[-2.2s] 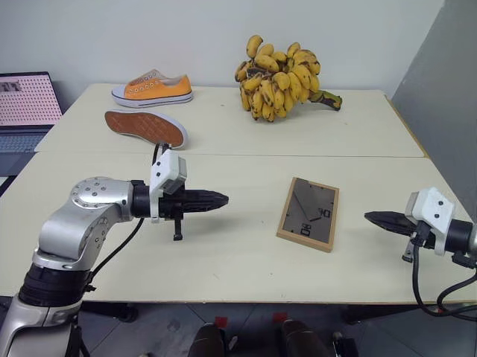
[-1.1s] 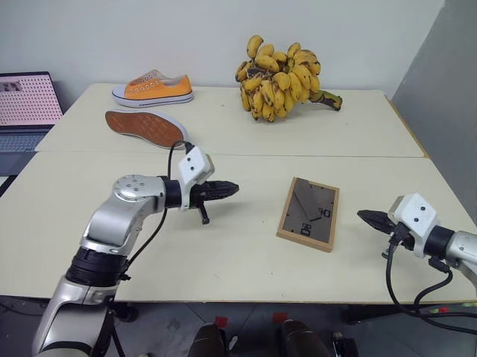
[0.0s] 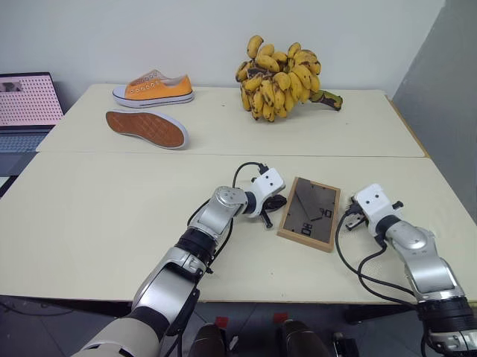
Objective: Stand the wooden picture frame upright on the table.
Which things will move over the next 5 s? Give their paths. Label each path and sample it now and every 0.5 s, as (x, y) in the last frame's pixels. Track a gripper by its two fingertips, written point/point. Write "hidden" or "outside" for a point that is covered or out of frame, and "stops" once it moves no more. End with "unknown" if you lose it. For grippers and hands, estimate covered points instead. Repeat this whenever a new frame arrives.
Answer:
wooden picture frame: (309, 213) (306, 211) (302, 208) (302, 208) (302, 208) (299, 208) (292, 207) (286, 206) (282, 202) (282, 197) (283, 189)
left gripper: (286, 202)/(285, 199) (273, 204)/(273, 202) (258, 209)/(258, 207) (252, 213)/(252, 210) (260, 216)/(262, 213) (266, 218)/(272, 215) (269, 221)/(279, 217) (267, 220)/(278, 214) (268, 214)/(277, 209) (269, 206)/(275, 202) (271, 197)/(276, 193)
right gripper: (350, 200)/(353, 198) (341, 193)/(343, 191) (342, 185)/(344, 183) (342, 221)/(345, 219) (334, 221)/(336, 218) (328, 216)/(330, 214) (318, 211)/(320, 209) (311, 207)/(313, 205) (305, 203)/(307, 201) (304, 199)/(306, 197) (308, 194)/(310, 192)

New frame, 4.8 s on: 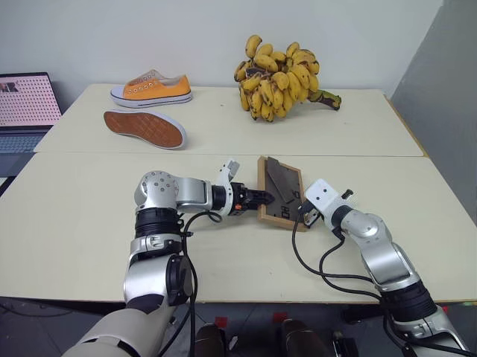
wooden picture frame: (282, 194) (279, 171) (260, 124) (277, 119) (283, 119) (278, 119) (283, 119) (271, 139) (271, 142) (269, 136) (277, 151)
left gripper: (270, 202)/(275, 198) (266, 183)/(271, 179) (247, 146)/(252, 142) (259, 144)/(264, 140) (263, 144)/(269, 141) (261, 142)/(265, 139) (265, 141)/(271, 138) (256, 141)/(261, 138) (254, 138)/(260, 135) (251, 130)/(257, 125) (258, 145)/(264, 141)
right gripper: (305, 196)/(307, 193) (319, 186)/(321, 184) (343, 153)/(348, 149) (299, 117)/(316, 106) (274, 101)/(297, 90) (274, 105)/(298, 97) (283, 111)/(313, 97) (320, 143)/(351, 123) (326, 147)/(348, 134) (344, 138)/(330, 170) (337, 127)/(321, 156)

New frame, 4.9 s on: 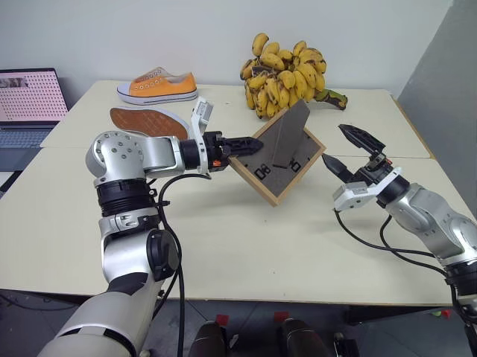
wooden picture frame: (277, 154) (277, 139) (281, 137) (283, 138) (285, 135) (285, 135) (281, 138) (255, 145) (234, 159) (240, 173) (244, 175)
left gripper: (258, 148)/(264, 144) (257, 133)/(263, 128) (261, 130)/(268, 126) (263, 130)/(270, 126) (263, 128)/(269, 123) (263, 128)/(269, 123) (254, 136)/(264, 116) (211, 184)/(206, 161) (169, 227)/(146, 204) (171, 209)/(147, 184) (185, 200)/(163, 176)
right gripper: (338, 126)/(322, 155) (333, 134)/(317, 161) (318, 125)/(303, 156) (314, 124)/(307, 149) (315, 122)/(313, 143) (315, 121)/(314, 141) (310, 125)/(309, 145) (274, 157)/(279, 161) (238, 194)/(251, 184) (239, 201)/(252, 194) (248, 209)/(261, 197)

